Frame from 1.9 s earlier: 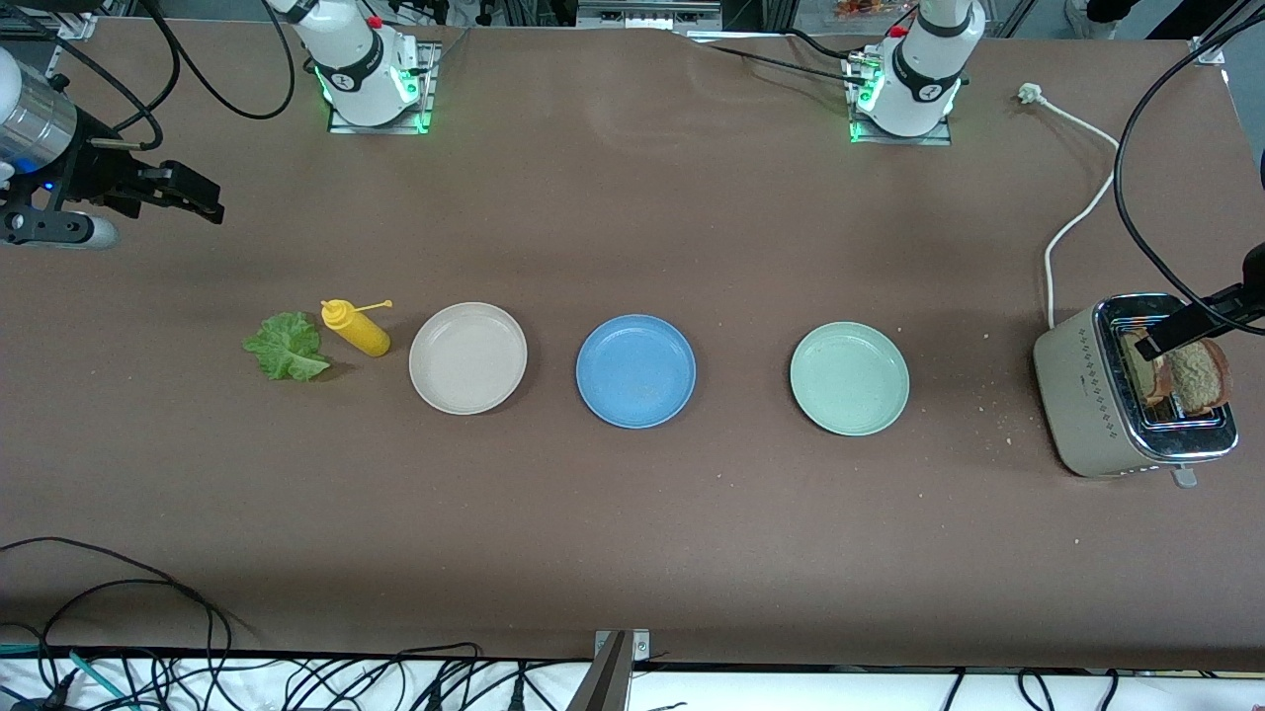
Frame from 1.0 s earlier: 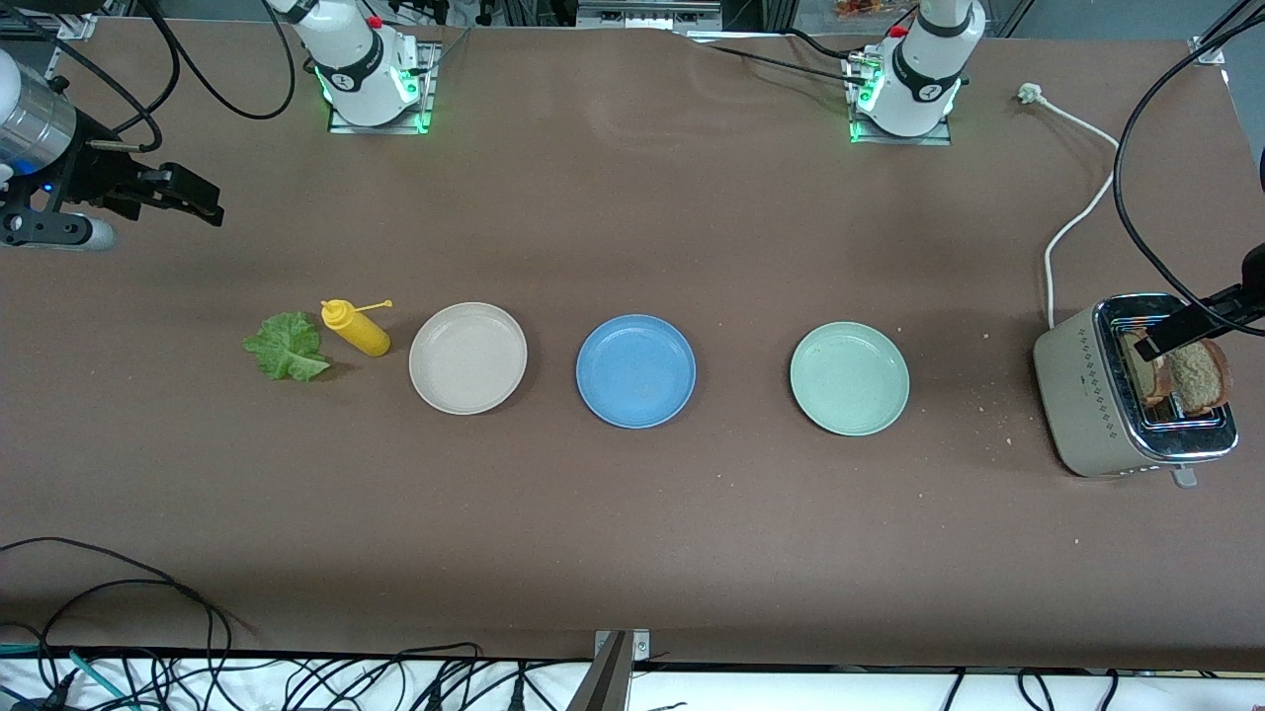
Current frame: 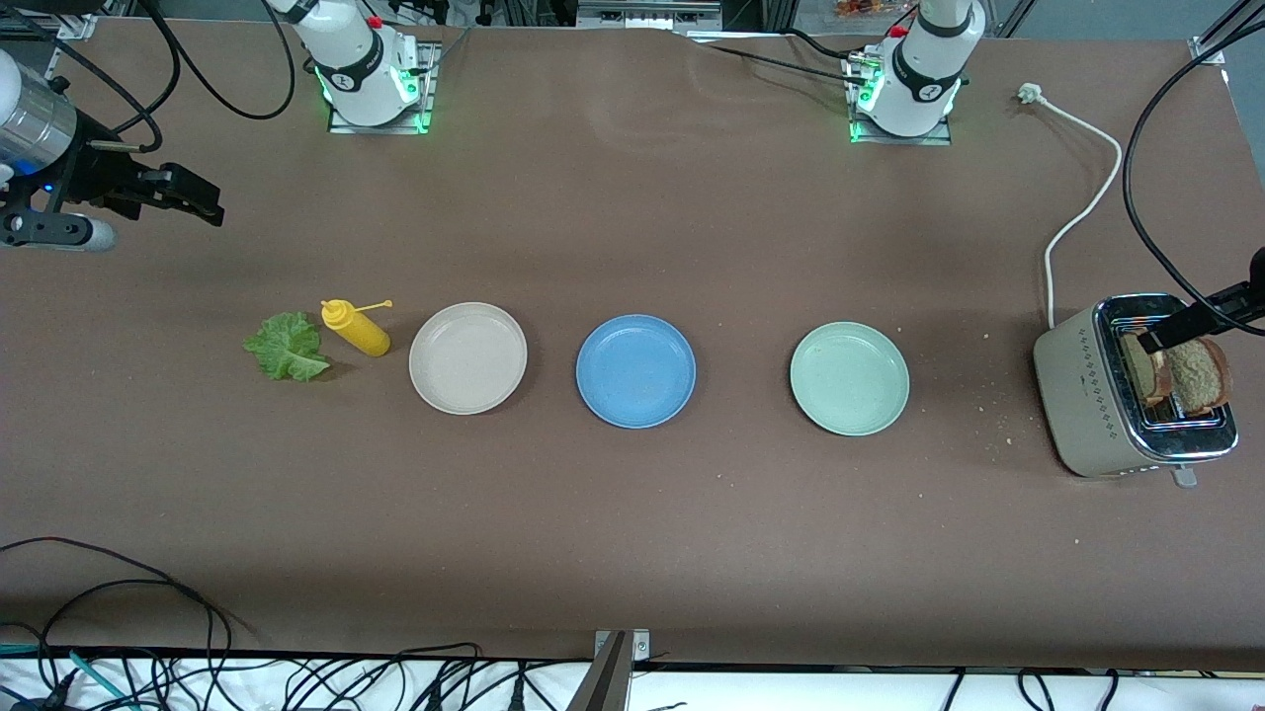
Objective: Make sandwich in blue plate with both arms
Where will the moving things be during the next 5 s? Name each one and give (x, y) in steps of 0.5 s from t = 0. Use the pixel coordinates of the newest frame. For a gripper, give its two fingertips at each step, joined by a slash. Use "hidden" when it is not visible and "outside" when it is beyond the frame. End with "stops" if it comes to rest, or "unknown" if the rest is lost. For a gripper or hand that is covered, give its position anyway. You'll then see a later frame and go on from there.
robot's left gripper: (1142, 346)/(1211, 320) (1115, 324)/(1185, 302) (1109, 321)/(1183, 304) (1100, 320)/(1175, 305) (1057, 316)/(1133, 306) (1042, 320)/(1118, 311) (1029, 322)/(1104, 315) (1039, 333)/(1117, 323) (1046, 346)/(1122, 334) (1046, 347)/(1122, 335) (1094, 359)/(1168, 346)

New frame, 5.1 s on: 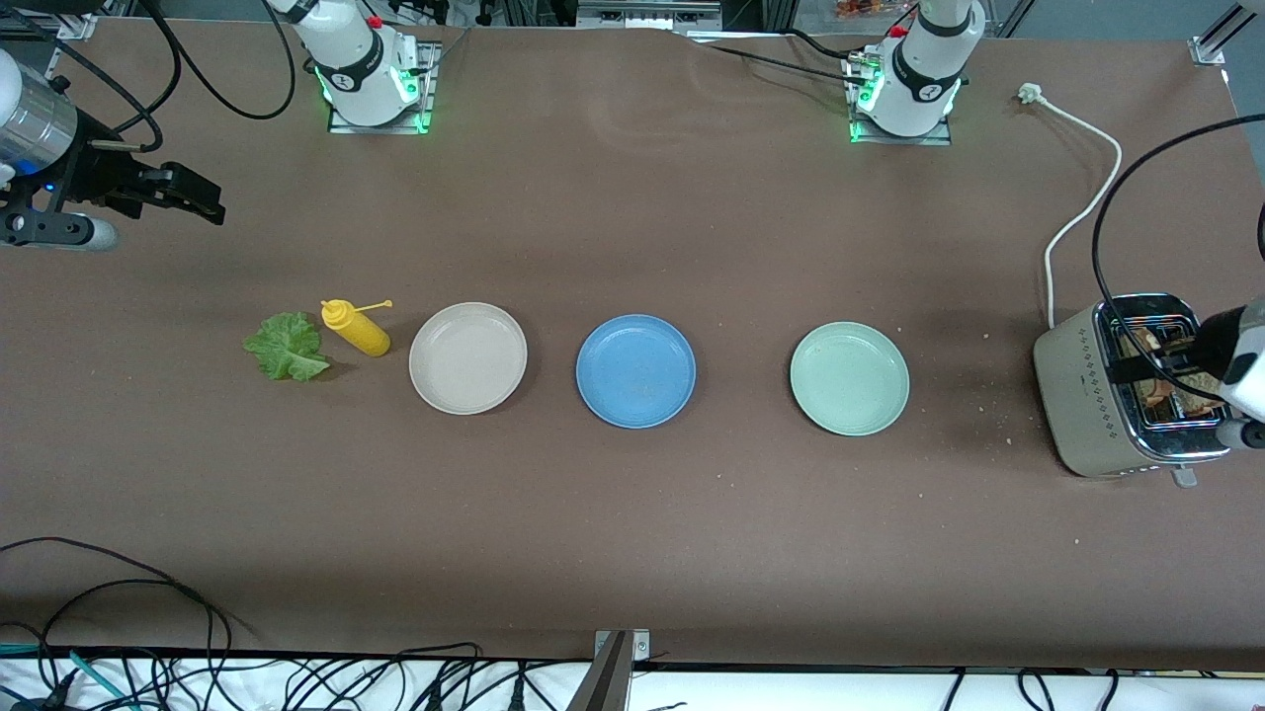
slice of brown bread: (1144, 367) (1144, 367) (1144, 367) (1144, 367) (1144, 367) (1145, 367) (1148, 367) (1097, 340) (967, 322) (783, 354) (652, 368)
robot's left gripper: (1112, 377)/(1184, 362) (1131, 399)/(1201, 385) (1141, 396)/(1210, 384) (1118, 394)/(1183, 383) (1110, 374)/(1167, 364) (1144, 359)/(1156, 357) (1149, 358)/(1159, 357) (1125, 316)/(1133, 315) (981, 300)/(986, 299) (789, 332)/(794, 330) (651, 344)/(655, 342)

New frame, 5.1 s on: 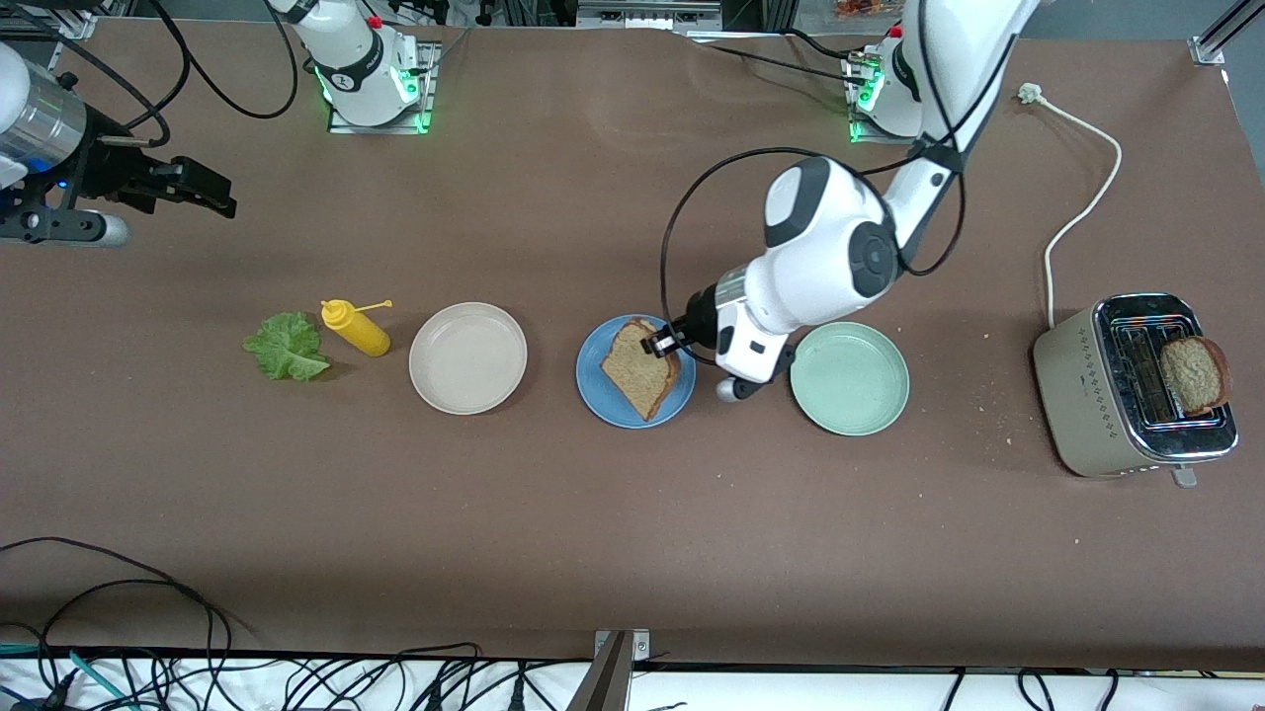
robot's left gripper: (644, 345)/(649, 342) (632, 347)/(636, 344) (617, 348)/(621, 346) (620, 350)/(623, 348) (621, 353)/(627, 350) (624, 364)/(653, 351) (643, 367)/(689, 355) (698, 384)/(749, 369) (838, 408)/(895, 390) (921, 385)/(983, 373) (990, 377)/(1059, 369)
robot's right gripper: (155, 207)/(229, 211) (167, 185)/(240, 194) (170, 175)/(244, 184) (191, 174)/(265, 185) (191, 175)/(265, 186) (191, 180)/(264, 191) (191, 189)/(264, 201) (196, 190)/(270, 200) (208, 225)/(281, 233) (191, 244)/(265, 255) (121, 278)/(189, 293)

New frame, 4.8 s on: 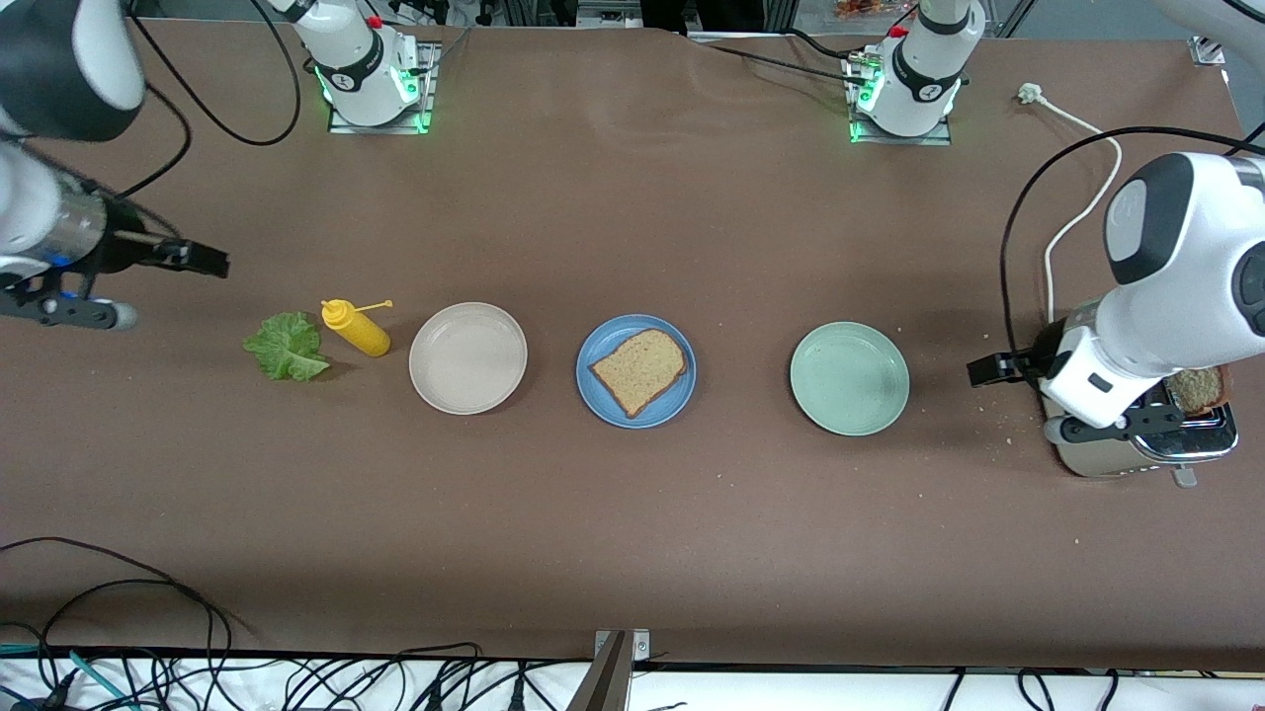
green lettuce leaf: (287, 348) (287, 348) (287, 348) (287, 348) (287, 348) (283, 349) (277, 353) (274, 355) (317, 349) (360, 343) (412, 339)
robot's left gripper: (971, 379)/(1036, 371) (1014, 378)/(1082, 367) (1068, 377)/(1134, 365) (1075, 377)/(1141, 364) (1098, 376)/(1164, 362) (1175, 368)/(1244, 355) (1206, 371)/outside stops
robot's right gripper: (150, 258)/(221, 270) (153, 320)/(215, 334) (236, 343)/(288, 353) (256, 349)/(307, 341) (247, 355)/(292, 329) (253, 372)/(288, 339) (263, 365)/(272, 357) (251, 365)/(255, 361) (211, 360)/(214, 356) (284, 345)/(288, 342) (399, 335)/(404, 334)

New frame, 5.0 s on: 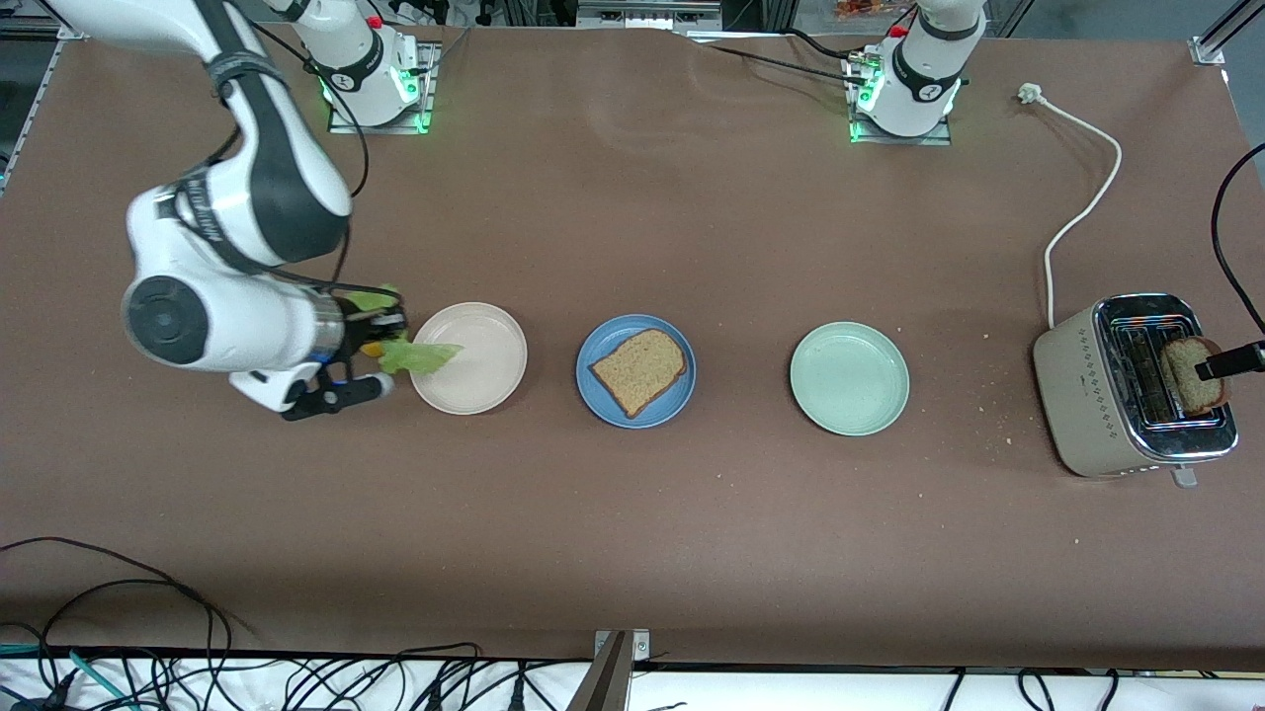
green lettuce leaf: (399, 338) (534, 354) (599, 357) (627, 350) stops
robot's right gripper: (388, 334)/(393, 332) (523, 349)/(528, 349) (595, 352)/(599, 353) (607, 342)/(633, 353) (594, 354)/(642, 372) (502, 355)/(559, 368) (357, 325)/(425, 325) (279, 325)/(342, 315) (234, 316)/(280, 284) (265, 333)/(290, 287) (309, 348)/(324, 297)

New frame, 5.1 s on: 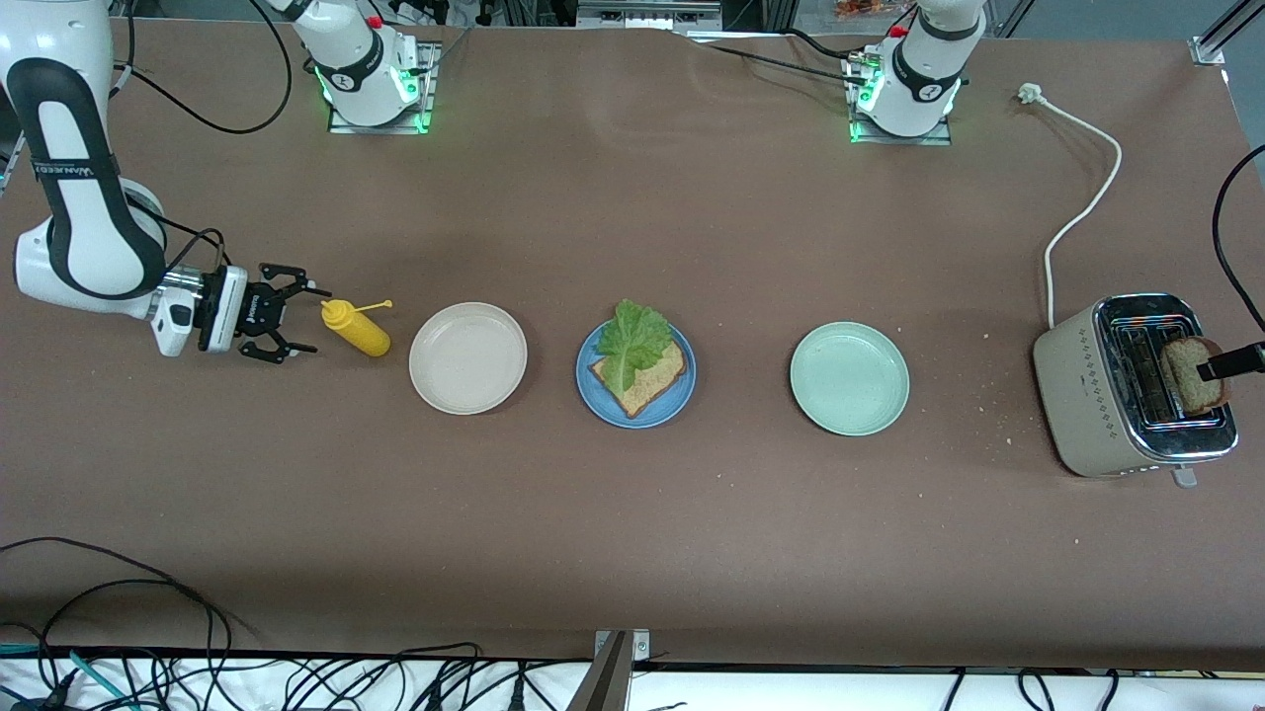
yellow mustard bottle: (356, 328) (355, 330) (354, 332) (346, 341) (349, 360) (407, 365) (454, 354) (483, 343) (472, 338) (445, 340) (423, 346)
robot's right gripper: (315, 347)/(328, 296) (345, 351)/(355, 300) (365, 343)/(370, 316) (353, 345)/(354, 338) (349, 364)/(351, 360) (410, 370)/(411, 367) (473, 358)/(474, 355) (482, 351)/(482, 348) (489, 347)/(489, 344) (446, 342)/(447, 338) (404, 354)/(404, 350)

